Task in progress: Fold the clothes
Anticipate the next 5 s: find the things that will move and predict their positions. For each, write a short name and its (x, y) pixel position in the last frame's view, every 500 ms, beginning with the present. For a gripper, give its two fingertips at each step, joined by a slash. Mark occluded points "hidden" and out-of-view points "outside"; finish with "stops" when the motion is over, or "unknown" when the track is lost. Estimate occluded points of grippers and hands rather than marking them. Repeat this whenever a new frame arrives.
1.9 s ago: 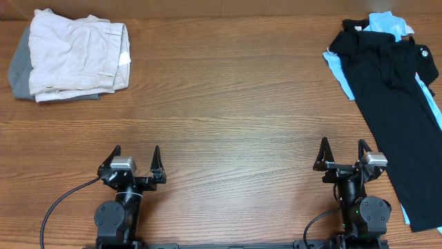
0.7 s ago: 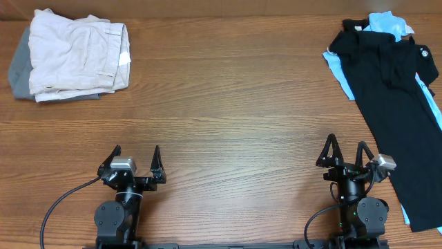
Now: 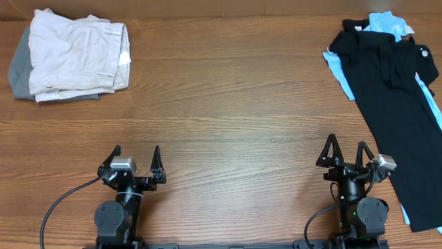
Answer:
robot's right gripper: (330, 135)/(360, 143) (330, 135)/(360, 143) (330, 135)/(360, 143) (330, 135)/(360, 143) (330, 135)/(360, 143) (330, 135)/(360, 143) (330, 135)/(360, 143) (330, 135)/(360, 143) (330, 135)/(360, 143) (336, 134)/(365, 144) (321, 137)/(351, 139)

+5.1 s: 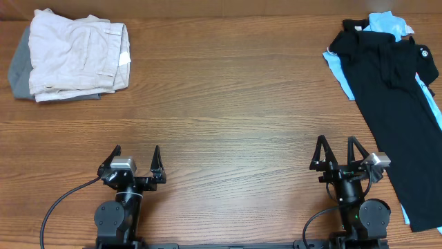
black shirt: (401, 114) (401, 114) (401, 114) (401, 114) (401, 114) (401, 114) (401, 114) (401, 114) (387, 119) (362, 127) (326, 132)
robot's right gripper: (320, 137)/(349, 138) (325, 129)/(362, 129) (336, 74)/(373, 81) (354, 52)/(389, 62) (342, 60)/(373, 65) (338, 55)/(363, 59) (338, 60)/(355, 63) (350, 61)/(350, 61) (366, 36)/(366, 36) (325, 31)/(325, 31) (214, 86)/(214, 86)

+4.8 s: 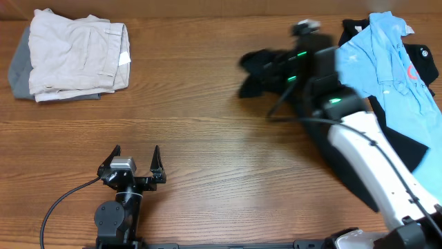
black shirt: (347, 131) (294, 134) (251, 136) stops
robot's right gripper: (261, 60)/(262, 60) (165, 120)/(179, 117) (247, 82)/(281, 91) (350, 119)/(378, 147) (328, 154)/(351, 182) (326, 144)/(347, 171) (345, 107)/(370, 128) (351, 122)/(376, 141) (350, 128)/(364, 138) (357, 127)/(361, 131) (359, 123)/(364, 127)

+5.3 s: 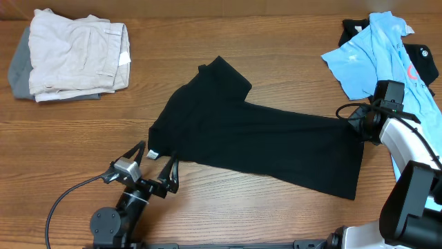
robot's left gripper: (144, 141)/(175, 150) (147, 115)/(181, 123) (207, 61)/(235, 74) (204, 64)/(231, 73) (191, 75)/(218, 82) (194, 76)/(219, 84) (195, 79)/(219, 87) (199, 78)/(215, 83) (194, 66)/(212, 72) (188, 69)/(206, 74) (199, 74)/(205, 76)
robot's right gripper: (358, 122)/(365, 128) (355, 121)/(362, 127) (352, 120)/(359, 126) (348, 119)/(355, 125) stops

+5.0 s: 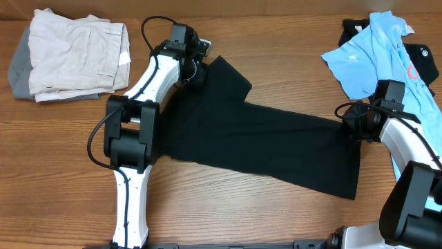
black shirt: (253, 136) (249, 130) (244, 125) (243, 124) (244, 127) (248, 135) (251, 142) (239, 160) stops
robot's left gripper: (199, 74)/(205, 76) (199, 77)/(199, 77) (192, 54)/(193, 54) (168, 62)/(168, 62) (158, 73)/(159, 73) (147, 59)/(147, 59) (144, 125)/(145, 125) (131, 143)/(166, 139) (148, 135)/(178, 133) (149, 143)/(185, 141) (151, 139)/(186, 137)
robot's right gripper: (347, 118)/(354, 124) (347, 117)/(354, 123) (353, 117)/(355, 119) (355, 119)/(355, 119) (360, 122)/(360, 122) (361, 136)/(361, 136) (350, 168)/(353, 171) (335, 157)/(361, 184) (328, 132)/(351, 154) (279, 105)/(299, 115) (277, 90)/(301, 96)

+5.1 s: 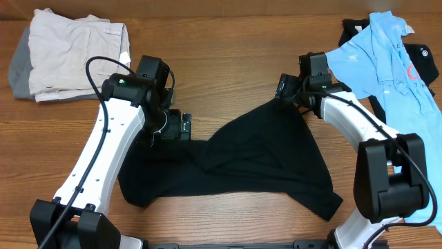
black shirt: (239, 160) (239, 160) (239, 160) (258, 141) (278, 122) (278, 122) (278, 122) (278, 122) (278, 123) (279, 124) (278, 127)
robot's left gripper: (151, 138)/(186, 136) (152, 136)/(187, 133) (152, 136)/(187, 133) (152, 134)/(187, 132) (154, 133)/(188, 131) (174, 126)/(202, 125) (182, 128)/(206, 127) (194, 126)/(202, 125) (195, 121)/(195, 121) (196, 154)/(196, 154) (186, 200)/(210, 206)
robot's right gripper: (280, 87)/(303, 93) (279, 94)/(298, 98) (283, 96)/(287, 97) (300, 76)/(300, 76) (350, 67)/(378, 83) (328, 70)/(356, 89) (318, 87)/(347, 107) (318, 88)/(348, 108) (324, 87)/(355, 108) (328, 94)/(360, 117) (330, 96)/(363, 118)

